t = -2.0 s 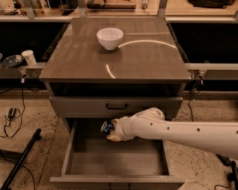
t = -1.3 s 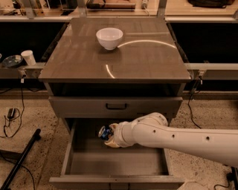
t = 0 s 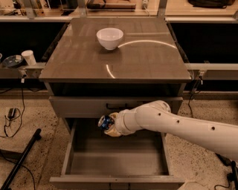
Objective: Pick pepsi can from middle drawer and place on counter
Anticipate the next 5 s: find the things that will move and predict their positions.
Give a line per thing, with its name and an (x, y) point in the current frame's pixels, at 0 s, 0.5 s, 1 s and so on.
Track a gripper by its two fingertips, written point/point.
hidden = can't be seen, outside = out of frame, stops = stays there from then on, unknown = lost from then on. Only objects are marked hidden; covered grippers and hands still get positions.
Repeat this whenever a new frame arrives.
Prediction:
blue pepsi can: (112, 126) (113, 121) (112, 121) (111, 121) (110, 115) (109, 109) (108, 101) (108, 94) (107, 86) (107, 77) (108, 71)
robot gripper: (104, 132)/(108, 117) (105, 128)/(108, 112) (104, 128)/(107, 112) (103, 128)/(106, 111) (102, 122)/(105, 105) (101, 116)/(104, 99) (101, 109)/(103, 91) (100, 102)/(103, 82) (100, 95)/(103, 74) (100, 85)/(102, 64) (101, 79)/(103, 59)

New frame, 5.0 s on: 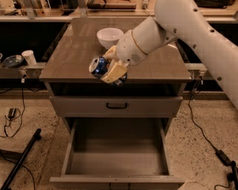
blue pepsi can: (108, 71) (110, 66) (113, 62) (114, 59) (115, 58) (115, 57) (115, 56) (116, 54) (116, 53) (116, 53) (112, 55)
robot gripper: (101, 79)/(103, 59) (104, 74)/(105, 54) (107, 69)/(108, 50) (108, 67)/(110, 47) (110, 65)/(111, 46) (110, 63)/(111, 45) (110, 62)/(111, 45) (111, 61)/(112, 44) (111, 60)/(112, 43) (111, 60)/(112, 43) (114, 65)/(115, 39)

